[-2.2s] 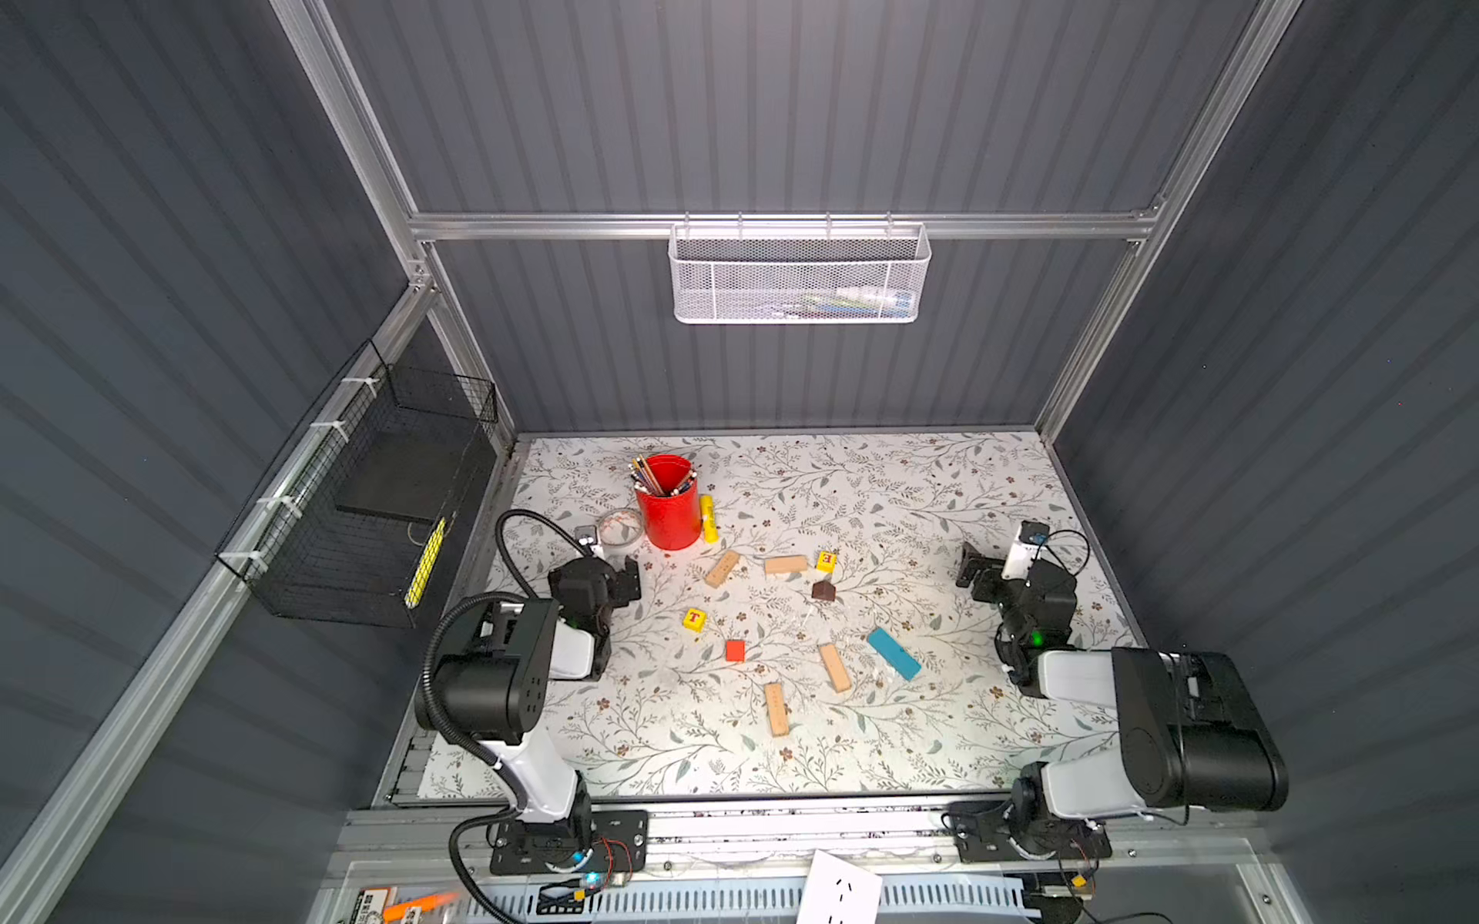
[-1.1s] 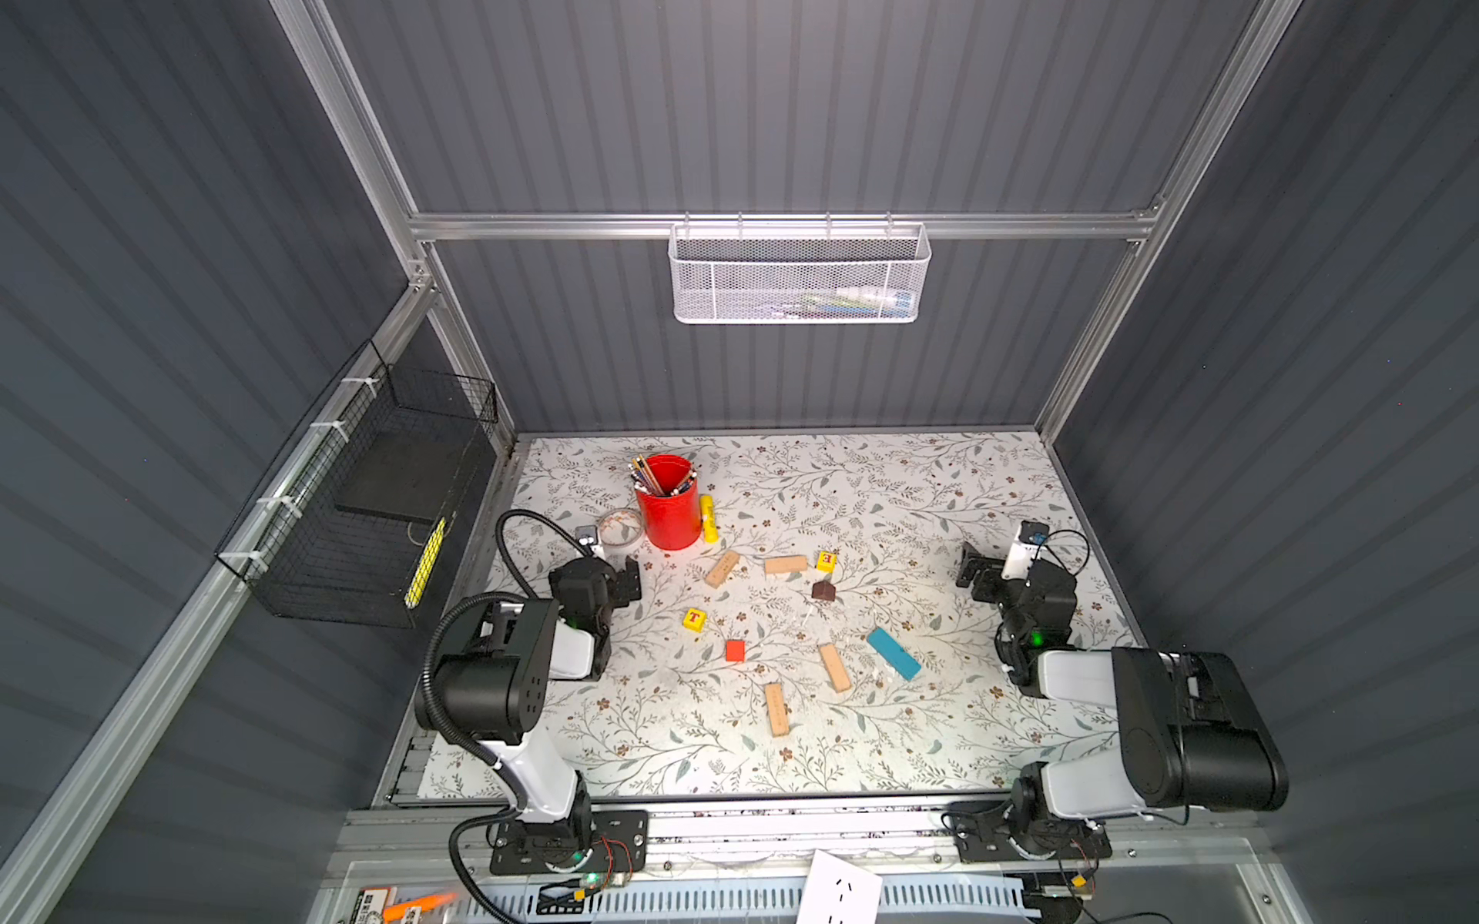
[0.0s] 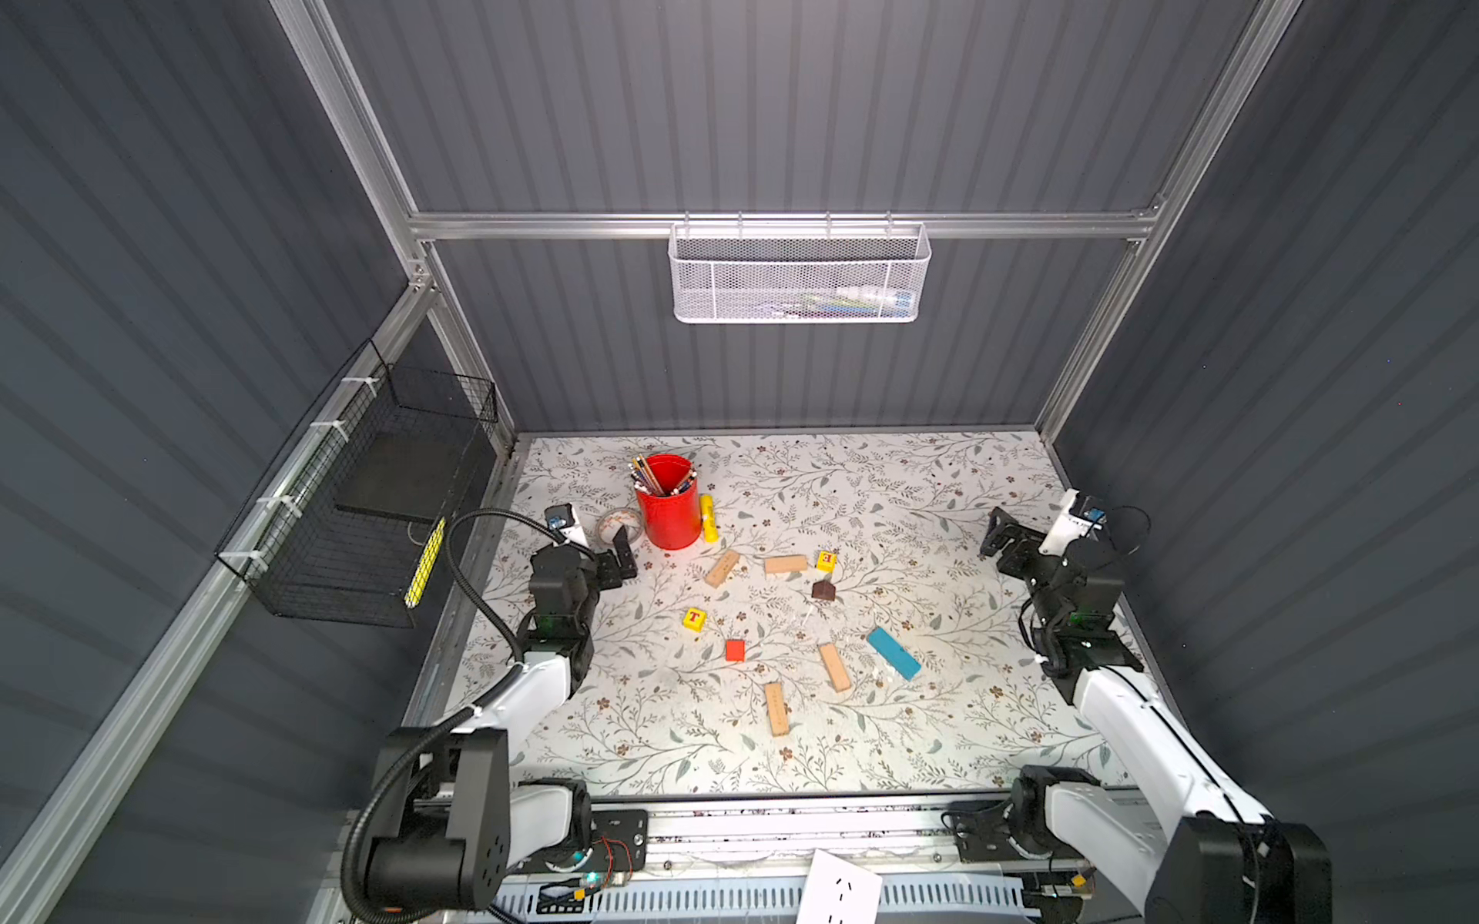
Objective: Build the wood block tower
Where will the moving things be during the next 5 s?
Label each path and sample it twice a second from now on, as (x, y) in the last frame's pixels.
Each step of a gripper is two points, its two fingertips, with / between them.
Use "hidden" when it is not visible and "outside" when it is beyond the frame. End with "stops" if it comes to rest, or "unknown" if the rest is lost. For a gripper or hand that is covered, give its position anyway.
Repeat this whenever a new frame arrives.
plain wood plank: (721, 566) (721, 566) (721, 566) (721, 566) hidden hidden hidden hidden (758, 610) stops
robot's left gripper: (565, 540)/(622, 530) (569, 563)/(620, 538) (632, 593)/(686, 575) (679, 581)/(731, 582) (704, 575)/(739, 582) (718, 565)/(741, 572) (725, 572)/(737, 574) (750, 599)/(762, 600) (752, 609)/(770, 609) stops
robot's right gripper: (994, 512)/(1050, 531) (963, 562)/(1011, 590) (890, 586)/(941, 601) (855, 601)/(904, 612) (849, 581)/(897, 593) (844, 572)/(892, 584) (845, 575)/(894, 586) (847, 587)/(897, 595) stops

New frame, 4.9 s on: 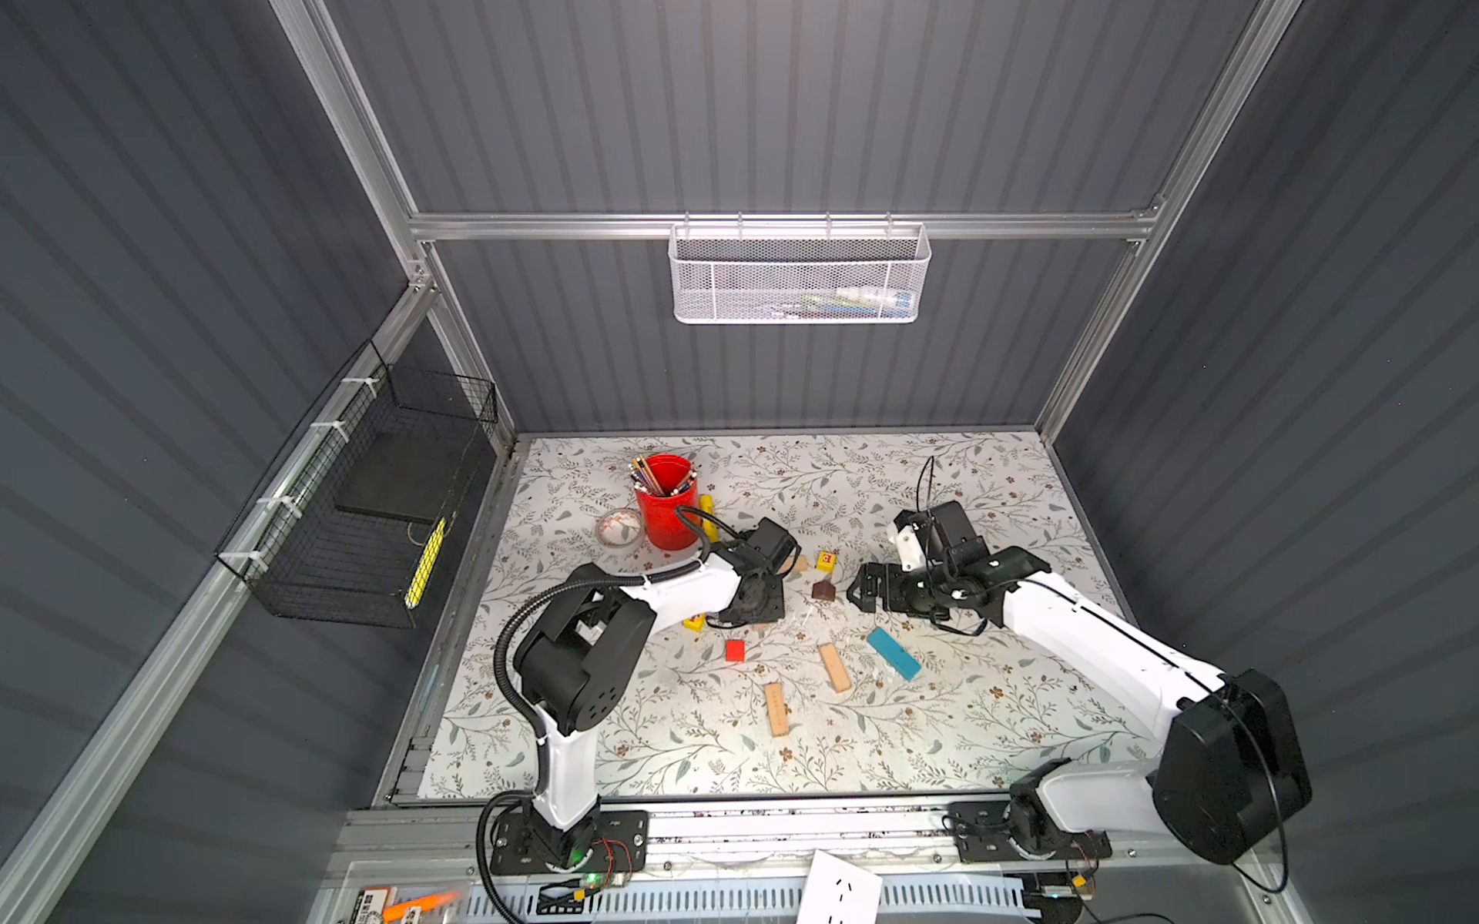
plain wood plank: (786, 564) (786, 564) (786, 564) (786, 564) (786, 564) (786, 564) (786, 564) (786, 564) hidden hidden (795, 612)
robot's left gripper: (754, 614)/(770, 612) (753, 614)/(771, 614) (745, 590)/(772, 589) (700, 579)/(742, 575) (683, 563)/(739, 556) (669, 559)/(727, 549) (662, 559)/(721, 548) (661, 564)/(719, 552) (662, 576)/(719, 560) (678, 586)/(729, 570) (684, 587)/(731, 572)
robot's right gripper: (848, 595)/(898, 602) (848, 595)/(898, 601) (834, 582)/(884, 579) (807, 575)/(849, 556) (792, 568)/(824, 542) (780, 584)/(806, 556) (776, 576)/(797, 552) (780, 574)/(793, 559) (792, 584)/(802, 579) (788, 615)/(801, 613) (779, 618)/(803, 617)

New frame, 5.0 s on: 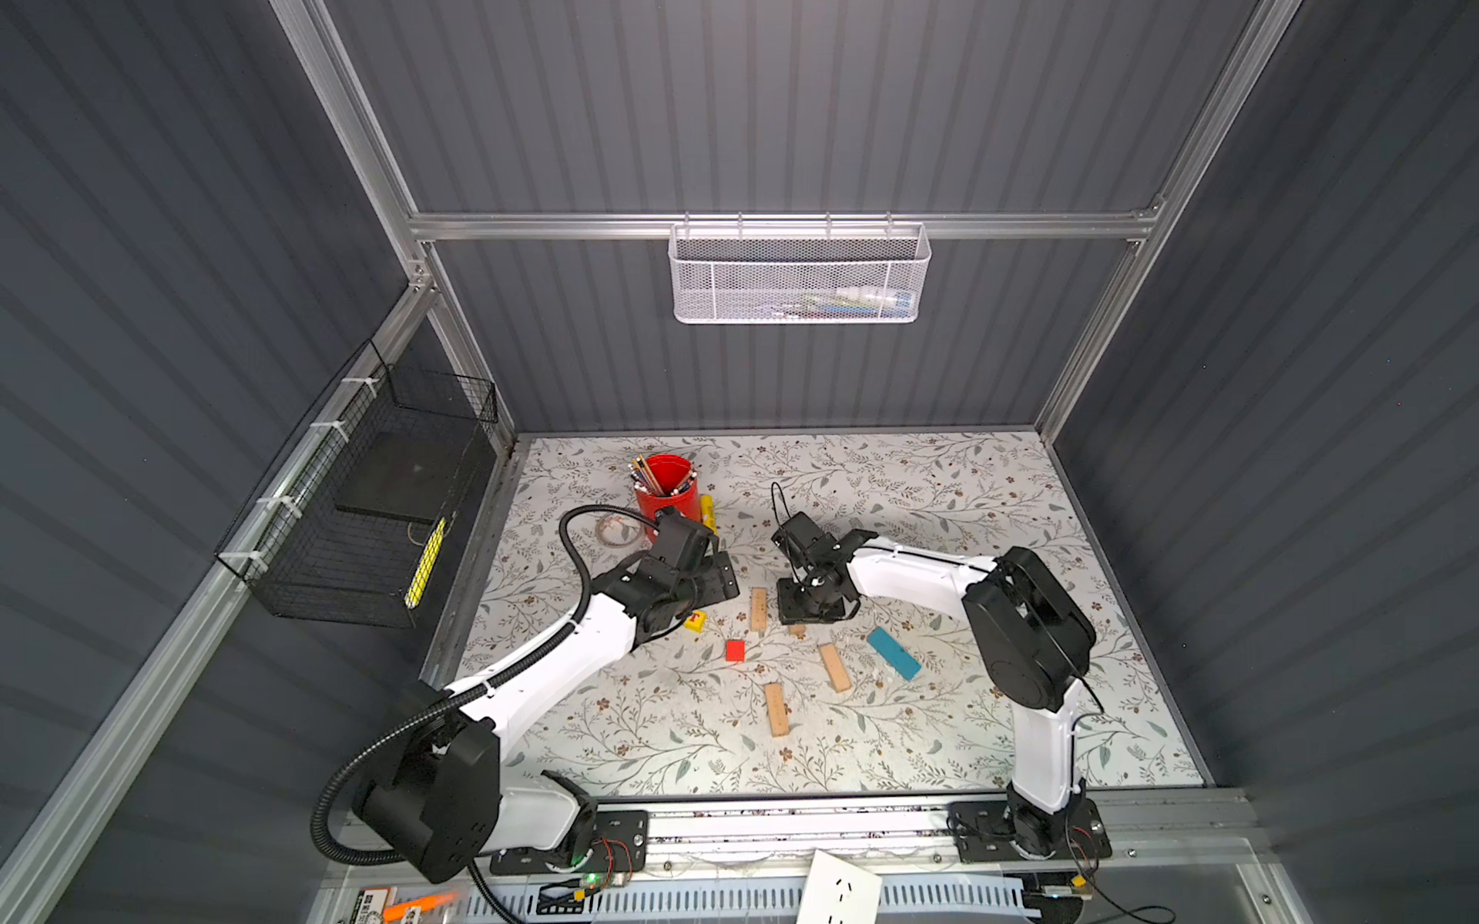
robot's left gripper: (684, 587)/(731, 572) (719, 599)/(748, 591) (736, 606)/(755, 601) (748, 613)/(761, 609) (756, 612)/(764, 610) (760, 609)/(766, 607) (763, 610)/(768, 609) (759, 613)/(770, 611) (749, 591)/(765, 587) (733, 622)/(757, 617) (756, 699)/(788, 697)
robot's right gripper: (779, 618)/(803, 617) (788, 616)/(807, 619) (791, 615)/(803, 618) (787, 617)/(796, 620) (783, 616)/(792, 618) (783, 614)/(792, 616) (781, 613)/(790, 614) (778, 611)/(794, 612) (784, 600)/(815, 601) (792, 630)/(828, 626) (825, 652)/(874, 647)

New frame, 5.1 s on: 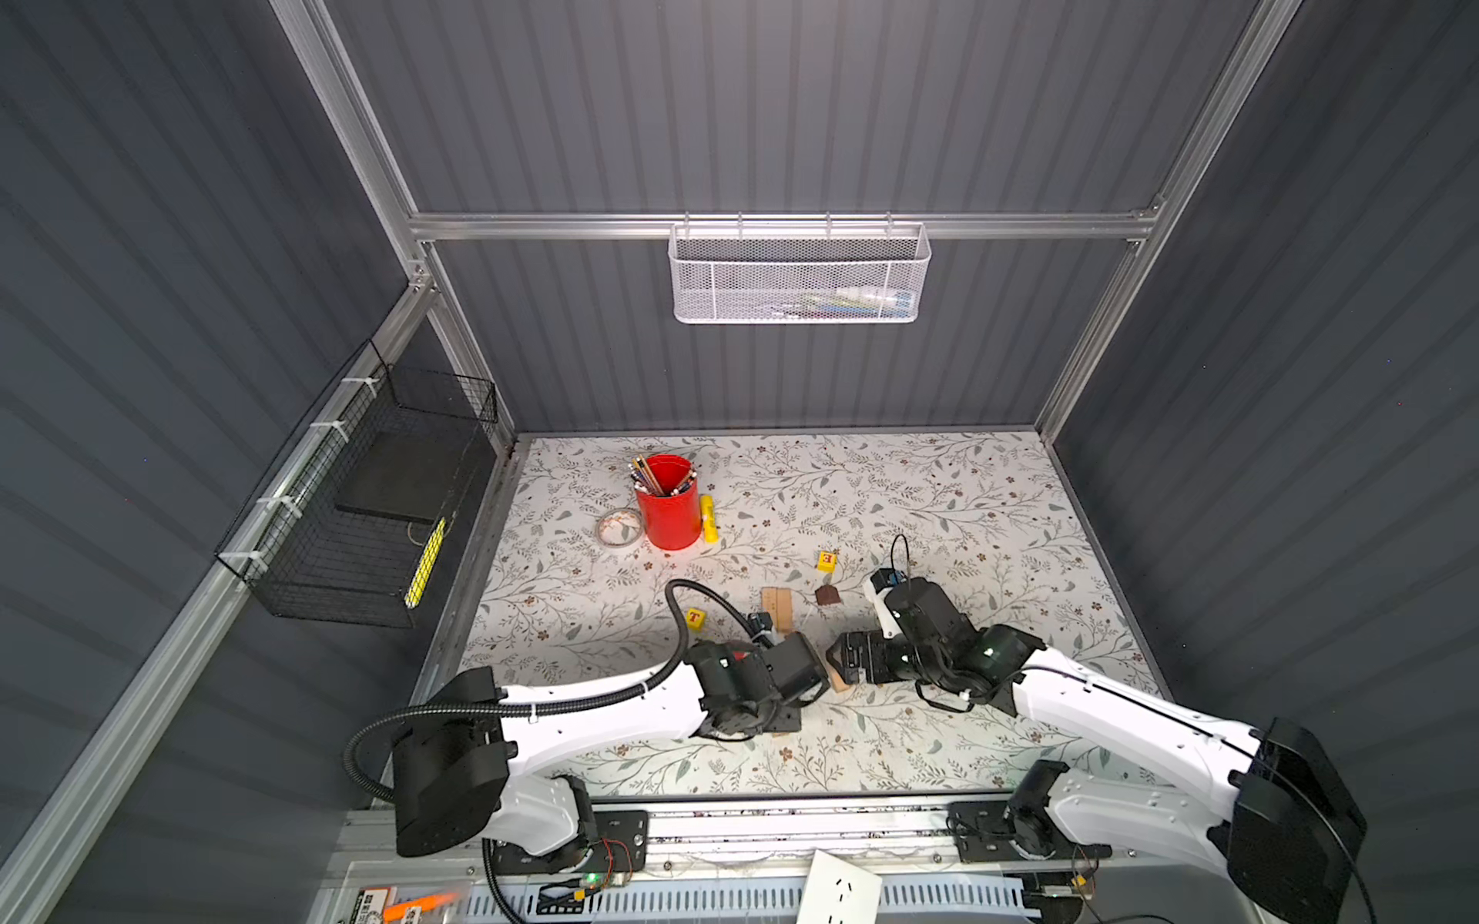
plain wood plank: (776, 707) hidden hidden (776, 706) (776, 705) hidden (771, 608) stops
robot's left gripper: (759, 707)/(792, 705) (759, 719)/(792, 718) (767, 713)/(791, 712) (767, 709)/(782, 707) (763, 700)/(778, 699) (751, 631)/(765, 630) (766, 598)/(779, 598) stops
robot's right gripper: (828, 656)/(879, 651) (844, 652)/(895, 655) (848, 650)/(898, 655) (843, 652)/(892, 657) (841, 650)/(890, 655) (837, 629)/(884, 636) (837, 611)/(883, 624) stops

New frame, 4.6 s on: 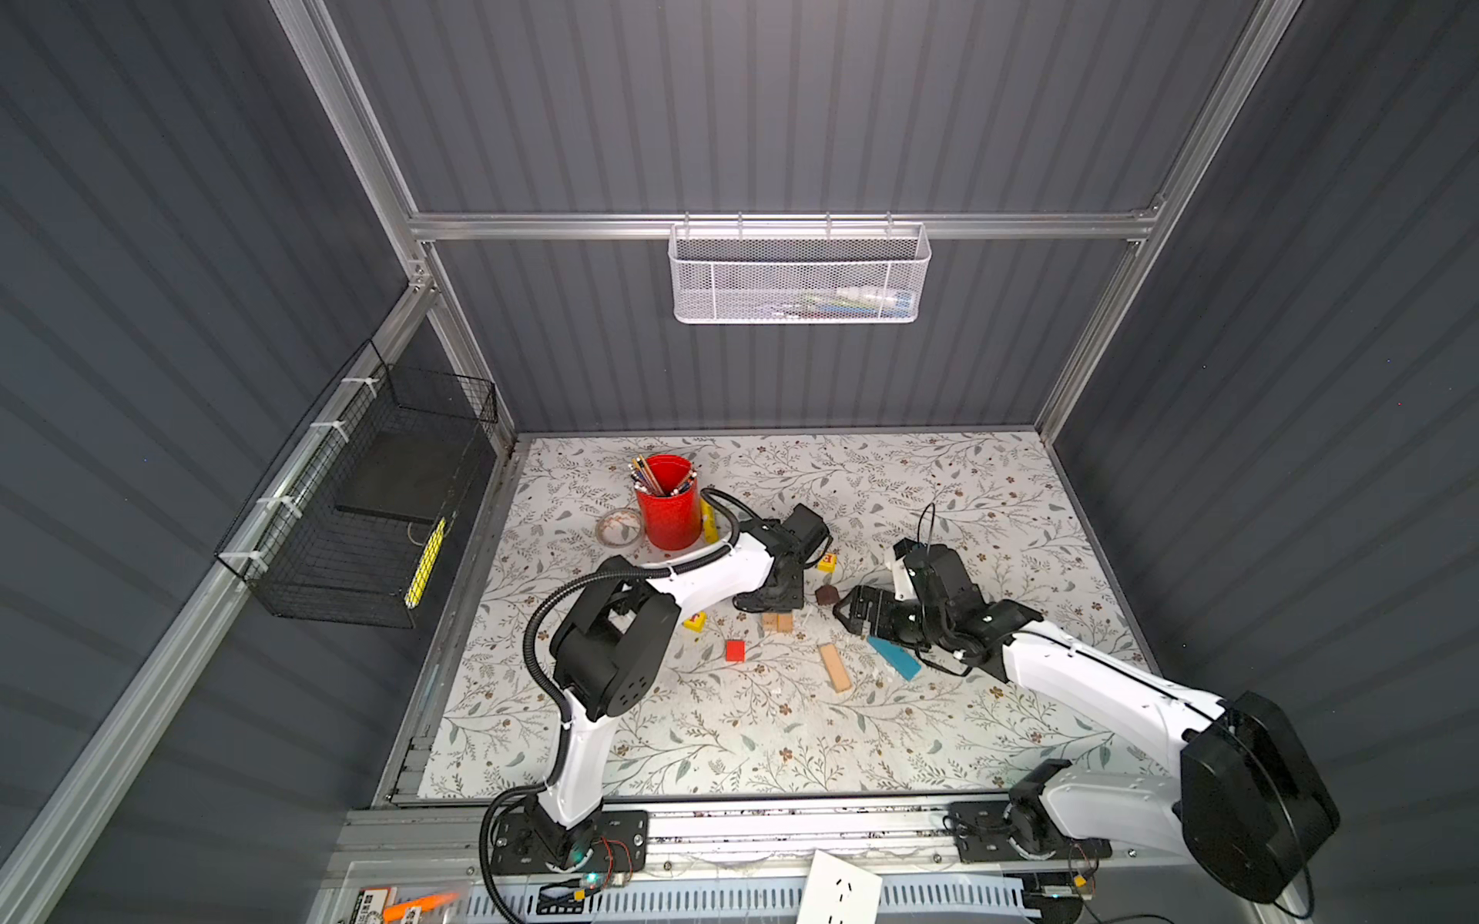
robot's left gripper: (765, 603)/(778, 603) (767, 602)/(781, 601) (765, 602)/(780, 602) (761, 605)/(779, 605) (762, 604)/(779, 604) (757, 599)/(782, 598) (733, 588)/(775, 587) (703, 606)/(761, 608) (693, 613)/(752, 612) stops
robot's right gripper: (835, 610)/(880, 623) (836, 614)/(882, 627) (836, 616)/(882, 629) (837, 617)/(882, 630) (837, 617)/(882, 629) (837, 618)/(882, 630) (832, 623)/(882, 624) (828, 662)/(871, 651) (825, 674)/(853, 664) (826, 672)/(844, 666) (823, 666)/(837, 662)

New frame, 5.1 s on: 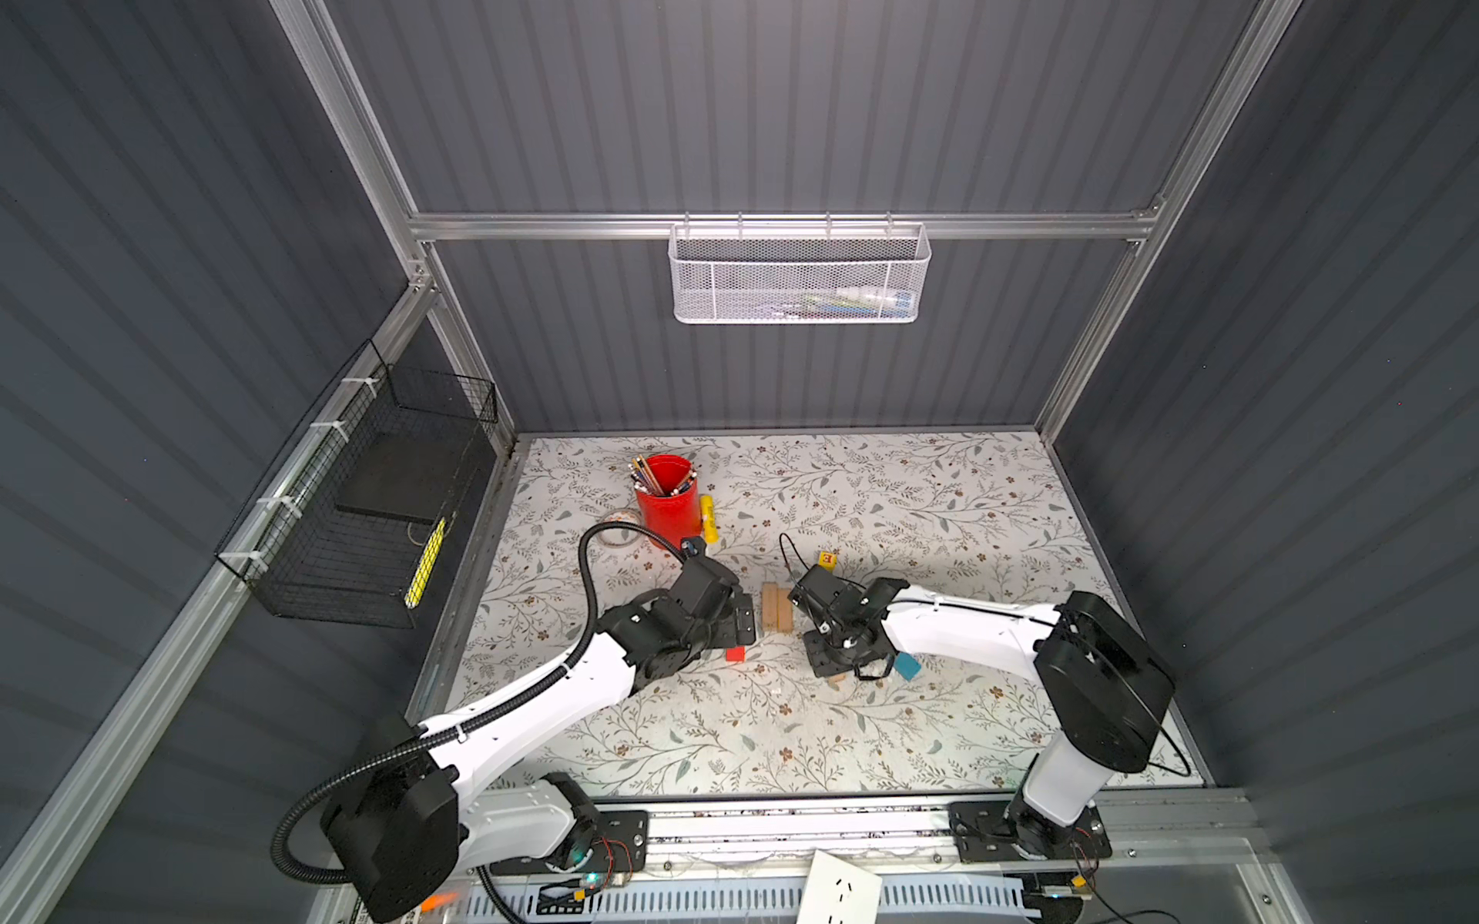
plain wood plank: (830, 658) hidden (788, 608) stops
robot's left gripper: (689, 614)/(748, 610) (701, 597)/(755, 592) (700, 588)/(744, 578) (699, 591)/(739, 580) (698, 592)/(738, 581) (699, 592)/(738, 581) (700, 593)/(739, 582) (700, 593)/(739, 582) (718, 598)/(748, 589) (742, 607)/(761, 601) (754, 608)/(768, 603)
robot's right gripper: (821, 660)/(835, 656) (798, 612)/(813, 610) (786, 598)/(800, 598) stops

